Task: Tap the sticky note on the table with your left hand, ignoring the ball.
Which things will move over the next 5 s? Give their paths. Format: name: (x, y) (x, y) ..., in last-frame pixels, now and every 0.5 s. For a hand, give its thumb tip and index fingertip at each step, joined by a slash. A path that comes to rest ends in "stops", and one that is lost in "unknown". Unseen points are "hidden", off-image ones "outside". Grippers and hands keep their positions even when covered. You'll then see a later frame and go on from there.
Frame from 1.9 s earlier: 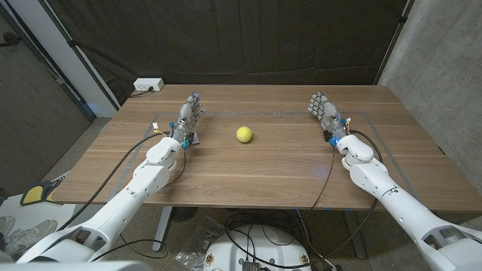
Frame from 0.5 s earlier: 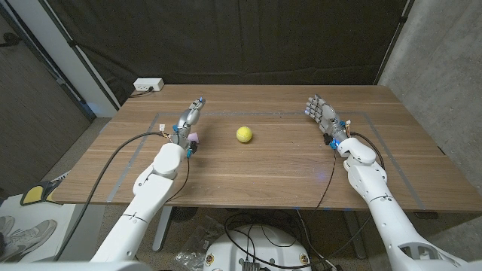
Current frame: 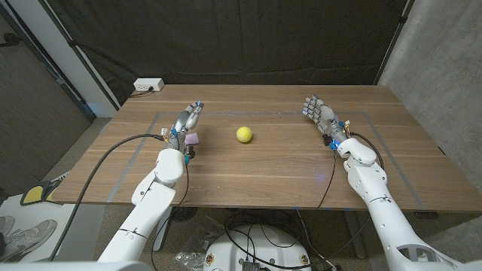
left robot hand: (199, 103)/(202, 104) (202, 108)/(198, 108) (204, 111)/(198, 113) (205, 114)/(195, 118) (204, 117)/(190, 123) (205, 121)/(189, 128) (208, 126)/(189, 134) (210, 127)/(191, 137) (211, 127)/(192, 137) (212, 122)/(194, 132) (213, 118)/(195, 129)

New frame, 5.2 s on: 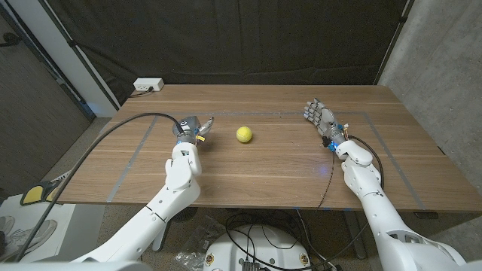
left robot hand: (213, 117)/(196, 129) (214, 121)/(196, 132) (215, 124)/(196, 135) (215, 124)/(196, 136) (214, 125)/(194, 137) (208, 127)/(190, 139) (204, 127)/(186, 140) (202, 126)/(185, 139) stops

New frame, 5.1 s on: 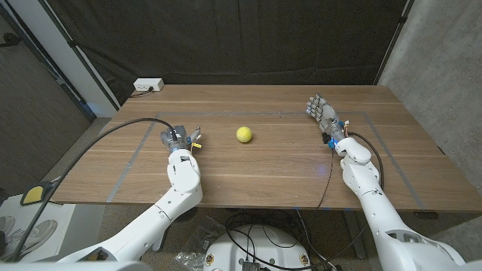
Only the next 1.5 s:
left robot hand: (200, 128)/(183, 141) (201, 129)/(185, 139) (204, 117)/(190, 124) (200, 108)/(191, 105)

